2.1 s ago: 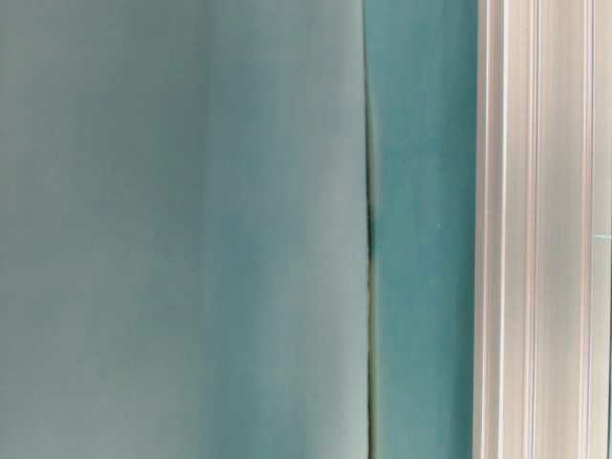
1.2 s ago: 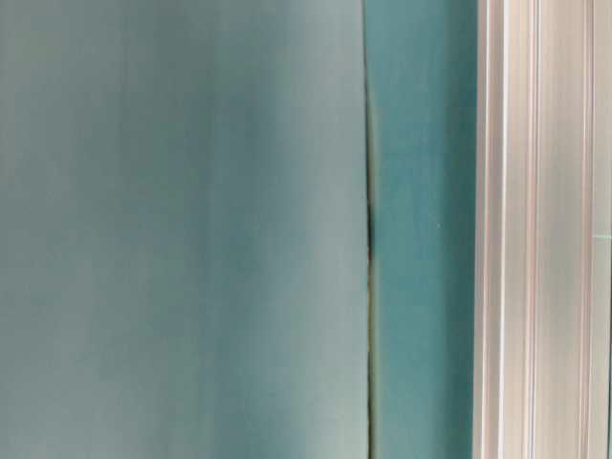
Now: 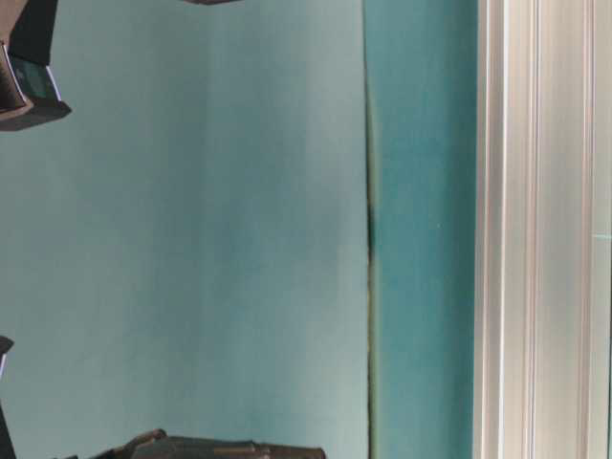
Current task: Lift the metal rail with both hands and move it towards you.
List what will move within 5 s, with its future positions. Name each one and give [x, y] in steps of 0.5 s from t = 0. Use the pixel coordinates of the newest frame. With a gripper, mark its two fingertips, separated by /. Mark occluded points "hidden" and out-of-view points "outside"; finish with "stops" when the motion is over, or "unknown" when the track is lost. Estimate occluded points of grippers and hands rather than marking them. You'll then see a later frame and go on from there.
silver aluminium rail: [543, 233] [543, 233] [543, 233] [543, 233] [543, 233] [543, 233] [543, 233] [543, 233] [422, 233] [253, 232] hidden
left gripper: [323, 457]/[352, 457] [355, 453]/[394, 457] [437, 454]/[487, 457] [520, 444]/[576, 457] [542, 440]/[603, 457] [554, 439]/[609, 457] [572, 441]/[607, 457] [575, 442]/[606, 457] [452, 448]/[479, 457] [280, 457]/[300, 457] outside
right gripper: [330, 0]/[361, 0] [369, 0]/[407, 0] [422, 3]/[470, 0] [509, 6]/[567, 0] [539, 16]/[600, 0] [556, 17]/[609, 0] [573, 5]/[608, 0] [576, 3]/[607, 0] [457, 2]/[484, 0] [291, 0]/[311, 0] outside

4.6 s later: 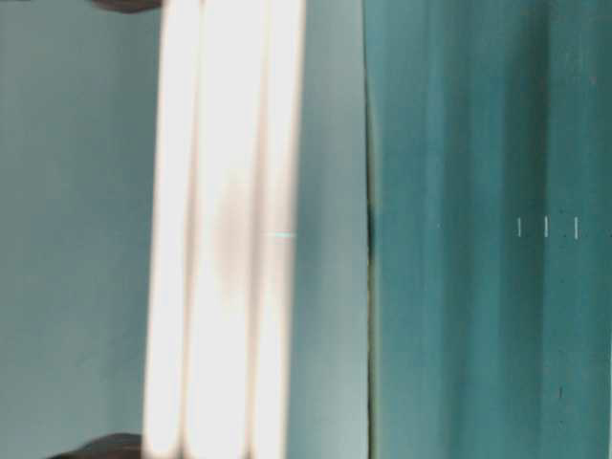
silver aluminium rail: [224, 231] hidden hidden hidden hidden hidden [217, 231] [388, 234] [475, 235] [523, 235] [541, 233]
left gripper: [251, 457]/[270, 457] outside outside outside outside outside [264, 457]/[286, 457] [426, 451]/[451, 457] [512, 448]/[539, 457] [559, 447]/[588, 457] [573, 446]/[603, 457]
right gripper: [263, 0]/[282, 0] outside outside outside outside outside [237, 0]/[258, 0] [421, 0]/[445, 0] [507, 0]/[535, 0] [555, 0]/[584, 0] [573, 0]/[604, 0]

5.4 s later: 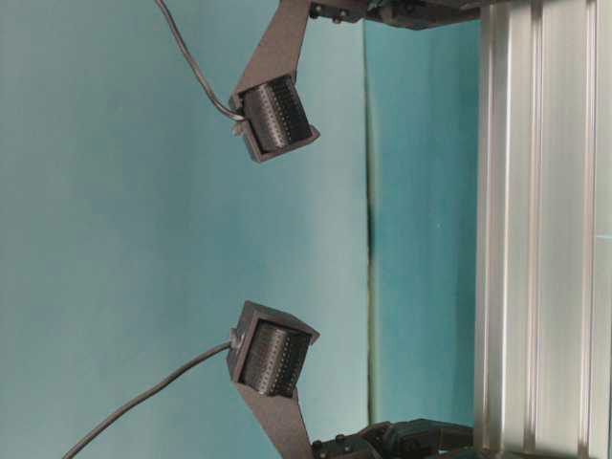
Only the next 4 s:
left gripper: [576, 446]/[606, 457] [573, 443]/[603, 457] [549, 428]/[605, 452] [545, 422]/[610, 454] [512, 425]/[574, 457] [364, 437]/[390, 457] outside outside outside
right gripper: [579, 0]/[610, 0] [577, 0]/[608, 0] [575, 0]/[607, 0] [553, 5]/[610, 0] [512, 22]/[570, 0] [349, 19]/[372, 0] outside outside outside

